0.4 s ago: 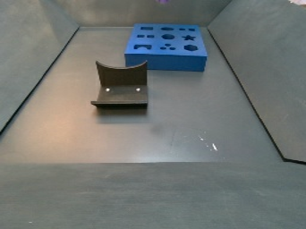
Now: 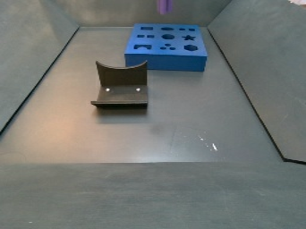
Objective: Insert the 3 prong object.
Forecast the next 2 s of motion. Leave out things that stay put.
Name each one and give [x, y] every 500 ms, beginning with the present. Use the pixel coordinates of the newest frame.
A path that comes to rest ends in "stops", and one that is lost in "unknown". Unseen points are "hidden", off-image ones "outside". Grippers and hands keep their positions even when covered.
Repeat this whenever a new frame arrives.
purple three-prong peg: [164, 5] [169, 13] [169, 18] [169, 21] [169, 24]

